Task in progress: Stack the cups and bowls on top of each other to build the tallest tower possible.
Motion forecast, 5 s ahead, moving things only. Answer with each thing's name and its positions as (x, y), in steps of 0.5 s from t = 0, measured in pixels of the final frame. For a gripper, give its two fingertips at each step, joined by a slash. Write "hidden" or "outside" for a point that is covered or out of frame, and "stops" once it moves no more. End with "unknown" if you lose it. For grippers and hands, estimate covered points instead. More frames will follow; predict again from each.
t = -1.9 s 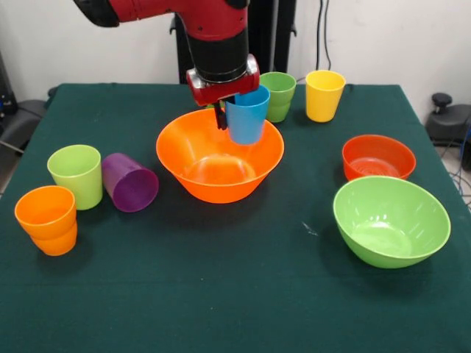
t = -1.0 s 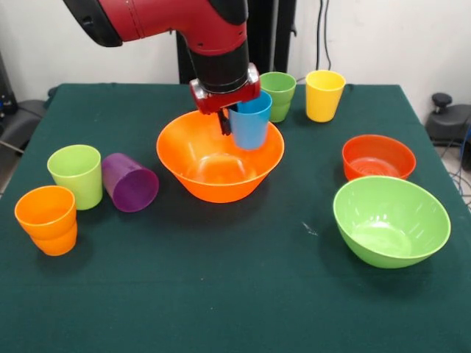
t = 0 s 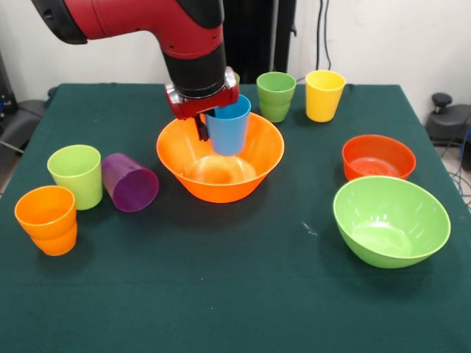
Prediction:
blue cup: (228, 124) (233, 128) (237, 131) (238, 132) (242, 134) (245, 135) (242, 136) (240, 140) (233, 144) (221, 149) (212, 153)
gripper: (213, 137)/(213, 137) (213, 143)/(213, 143) (220, 144)/(220, 144) (222, 145)/(222, 145) (227, 147)/(227, 147) (232, 149)/(232, 149) (227, 149)/(227, 149) (226, 154)/(226, 154) (219, 158)/(219, 158) (208, 162)/(208, 162) (194, 169)/(194, 169)

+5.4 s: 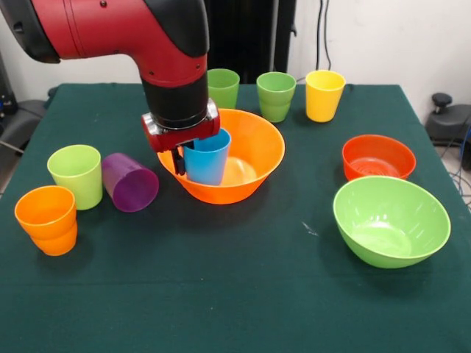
blue cup: (206, 157) (210, 160) (205, 160) (201, 160) (202, 160) (201, 153) (198, 140) (193, 134) (189, 138) (190, 138) (193, 138)
gripper: (189, 172)/(189, 172) (194, 176)/(194, 176) (186, 175)/(186, 175) (184, 175)/(184, 175) (186, 175)/(186, 175) (187, 168)/(187, 168) (182, 151)/(182, 151) (177, 147)/(177, 147) stops

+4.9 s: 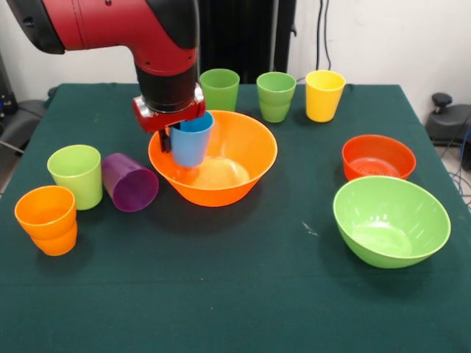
blue cup: (191, 138) (202, 138) (209, 139) (200, 138) (193, 137) (196, 137) (207, 138) (223, 143) (228, 146) (217, 144) (207, 143)
gripper: (175, 149)/(175, 149) (186, 150)/(186, 150) (193, 151)/(193, 151) (183, 149)/(183, 149) (177, 149)/(177, 149) (179, 149)/(179, 149) (190, 149)/(190, 149) (208, 154)/(208, 154) (214, 157)/(214, 157) (198, 156)/(198, 156) (190, 154)/(190, 154)

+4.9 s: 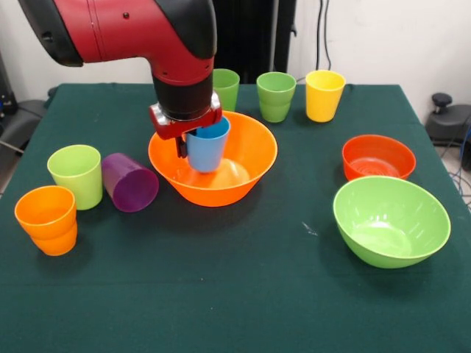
blue cup: (207, 143) (208, 143) (209, 143) (209, 143) (209, 143) (209, 143) (208, 143) (200, 151) stops
gripper: (191, 155)/(191, 155) (191, 155)/(191, 155) (192, 155)/(192, 155) (192, 155)/(192, 155) (192, 155)/(192, 155) (192, 155)/(192, 155) (192, 155)/(192, 155) (201, 152)/(183, 158) (203, 151)/(181, 159) (201, 150)/(178, 158) (192, 141)/(168, 148)

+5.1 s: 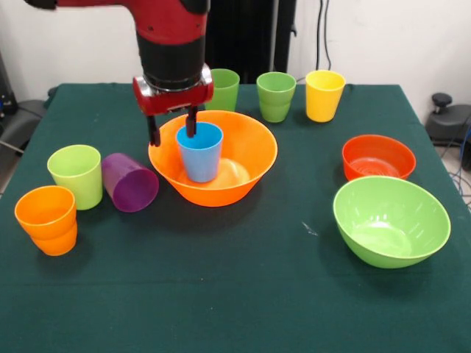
gripper: (191, 139)/(166, 146) (181, 124)/(154, 130) (182, 126)/(154, 131) (210, 151)/(184, 158) (228, 166)/(204, 175) (238, 174)/(214, 183) (243, 167)/(217, 177) (262, 157)/(234, 167) (271, 162)/(242, 172) (270, 163)/(241, 173) (268, 165)/(239, 174)

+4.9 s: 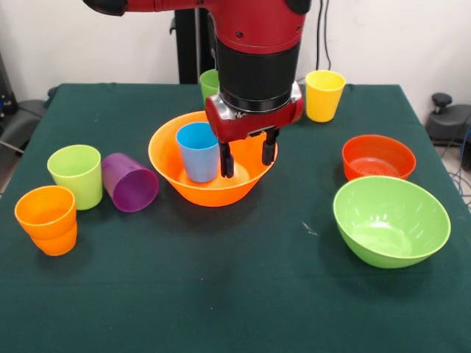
gripper: (265, 165)/(236, 174) (281, 164)/(253, 174) (315, 167)/(288, 178) (335, 171)/(309, 183) (340, 188)/(310, 196) (330, 200)/(298, 202) (308, 199)/(277, 199) (306, 198)/(275, 198) (317, 192)/(287, 192) (339, 178)/(309, 180) (345, 179)/(316, 182)

